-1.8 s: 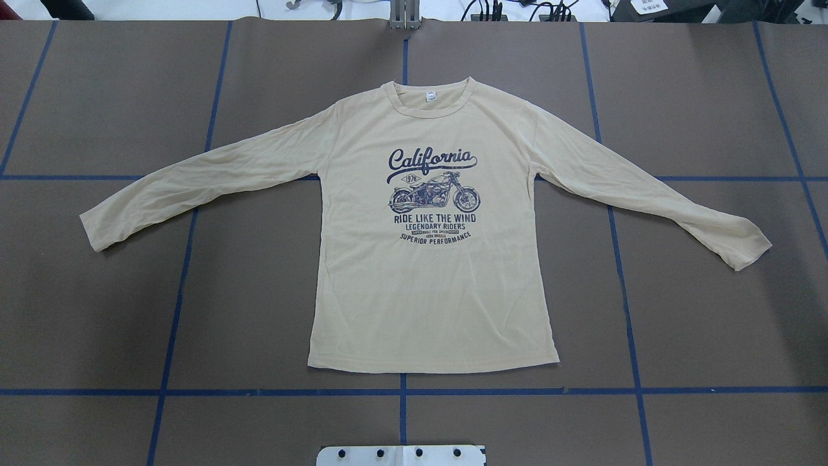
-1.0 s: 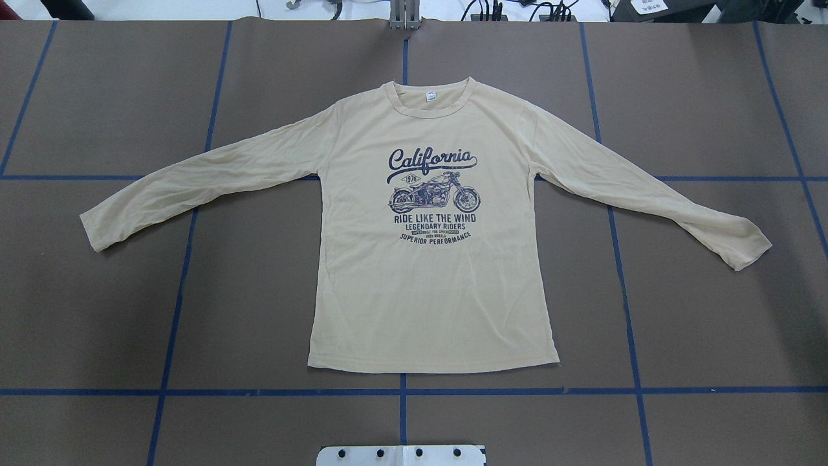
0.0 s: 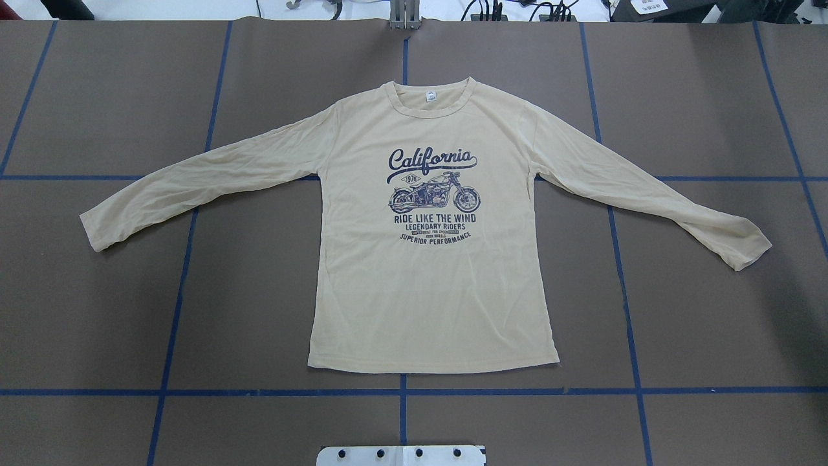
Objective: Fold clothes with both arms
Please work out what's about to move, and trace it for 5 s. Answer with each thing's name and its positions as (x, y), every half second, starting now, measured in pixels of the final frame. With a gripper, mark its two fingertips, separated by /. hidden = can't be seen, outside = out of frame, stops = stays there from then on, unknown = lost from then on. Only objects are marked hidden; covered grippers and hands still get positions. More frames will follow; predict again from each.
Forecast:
robot's right gripper: outside (790, 213)/outside (745, 234)/(782, 221) (738, 243)/(775, 230) (736, 242)/(773, 231) (734, 242)/(771, 230) (738, 251)/(775, 240) (739, 253)/(769, 244) (731, 254)/(754, 247) (733, 244)/(736, 244) (732, 238)/(733, 238)

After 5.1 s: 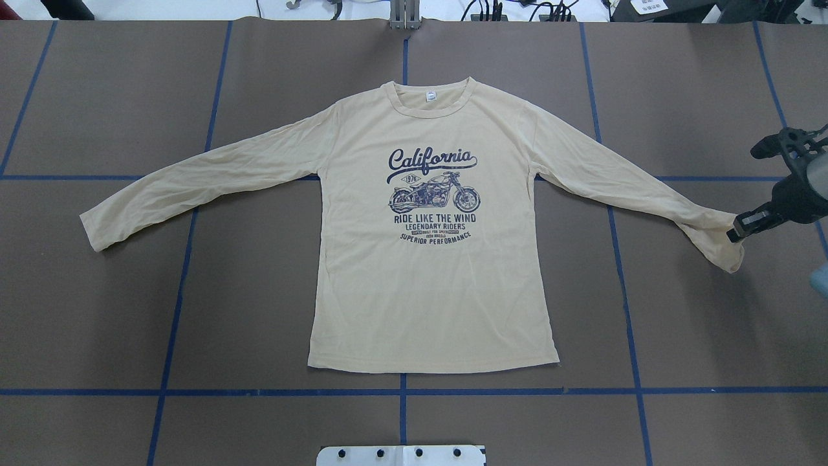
cream long-sleeve shirt: (424, 221) (419, 220) (413, 220) (406, 219) (401, 219) stops
robot's right gripper: (730, 237)/(731, 237) (677, 201)/(678, 201) (594, 138)/(595, 138) (495, 56)/(496, 57) (404, 38)/(405, 39) (371, 70)/(372, 70) (346, 98)/(347, 99) (337, 110)/(338, 110) (337, 105)/(340, 105) (311, 91)/(353, 99) (335, 95)/(382, 107)

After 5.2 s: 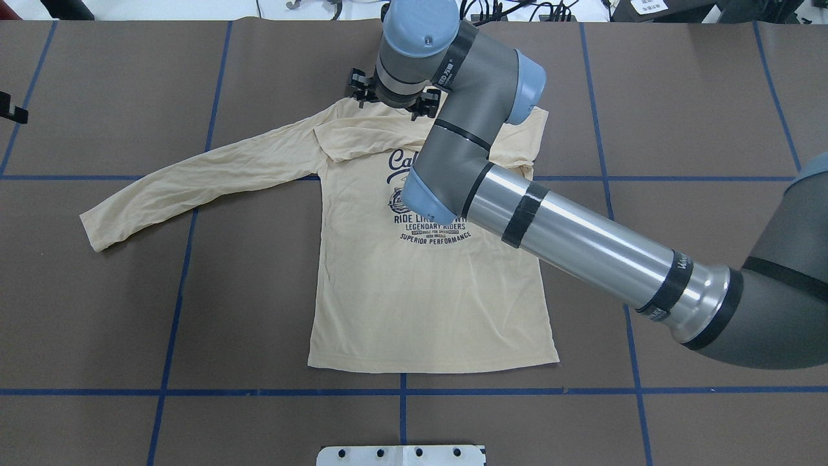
robot's left gripper: outside/(23, 118) (58, 181)/(103, 174) (74, 214)/(119, 207) (72, 222)/(114, 218) (78, 223)/(111, 220) (75, 226)/(106, 223) (78, 226)/(105, 223) (80, 226)/(105, 224) (81, 227)/(106, 225) (88, 228)/(103, 226) (100, 230)/(101, 230)
robot's right gripper: (364, 104)/(411, 115) (448, 122)/(496, 130) (519, 138)/(572, 138) (537, 139)/(590, 139) (540, 136)/(594, 137) stops

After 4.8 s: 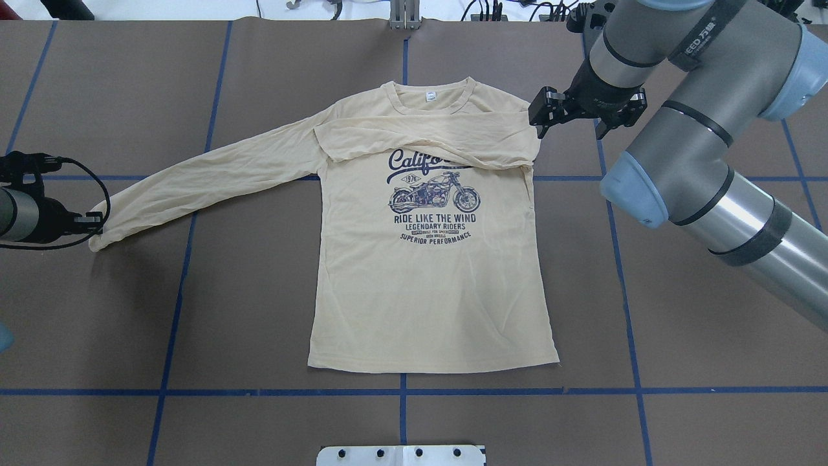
cream long-sleeve shirt: (400, 223) (400, 223) (402, 223) (406, 222) (412, 222) (419, 224) (425, 226) stops
robot's left gripper: (98, 229)/(99, 229) (103, 228)/(104, 228) (125, 227)/(126, 227) (157, 188)/(158, 188) (219, 125)/(220, 124) (297, 78)/(298, 78) (379, 47)/(380, 46) (416, 49)/(417, 48) (436, 84)/(437, 83) (463, 120)/(464, 120) (482, 149)/(482, 149)
robot's right gripper: (541, 135)/(595, 135) (541, 133)/(595, 134) (556, 138)/(610, 139) (604, 157)/(658, 155) (642, 184)/(697, 179) stops

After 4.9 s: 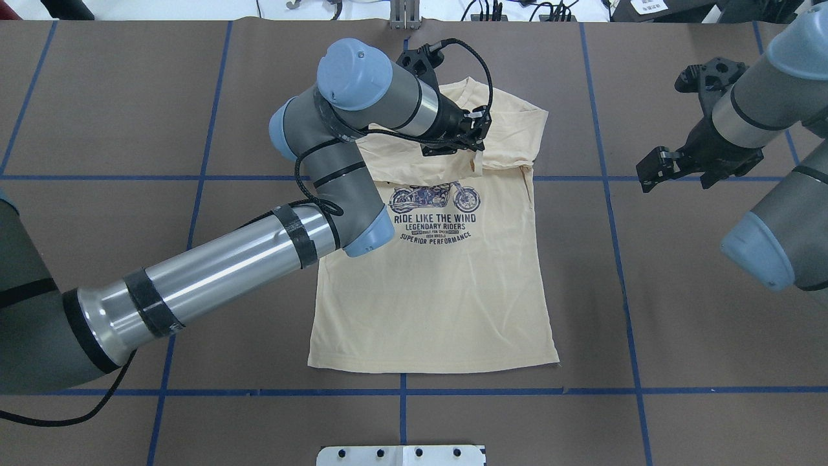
robot's left gripper: (479, 146)/(480, 146) (485, 149)/(486, 149) (481, 154)/(502, 146) (459, 155)/(501, 140) (406, 160)/(445, 145) (330, 165)/(372, 147) (306, 172)/(351, 156) stops
robot's right gripper: (645, 188)/(700, 184) (646, 188)/(700, 184) (644, 186)/(698, 182) (631, 182)/(685, 180) (610, 184)/(662, 184) (562, 235)/(609, 244) (527, 307)/(573, 310) (524, 345)/(570, 345) (529, 354)/(570, 354) (537, 361)/(560, 360) (541, 359)/(557, 359)

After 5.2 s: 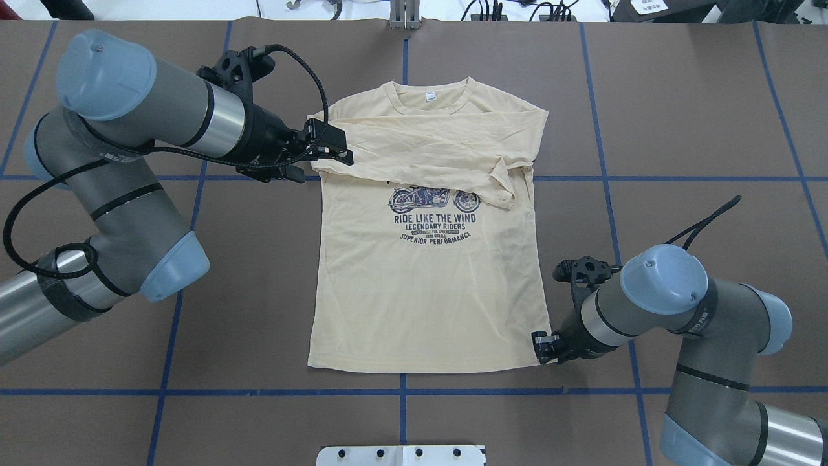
robot's left gripper: (306, 176)/(350, 160) (306, 176)/(350, 160) (302, 197)/(346, 181) (309, 291)/(355, 278) (306, 336)/(354, 326) (301, 345)/(347, 336) (304, 355)/(345, 348) (307, 356)/(341, 350) (305, 358)/(337, 352) (318, 357)/(326, 355) (320, 357)/(321, 357)
robot's right gripper: (541, 358)/(556, 358) (547, 356)/(548, 356) (544, 354)/(545, 354) (541, 348)/(542, 348) (542, 344)/(543, 344) (541, 343)/(543, 343) (543, 341)/(544, 341) (545, 336)/(547, 336) stops

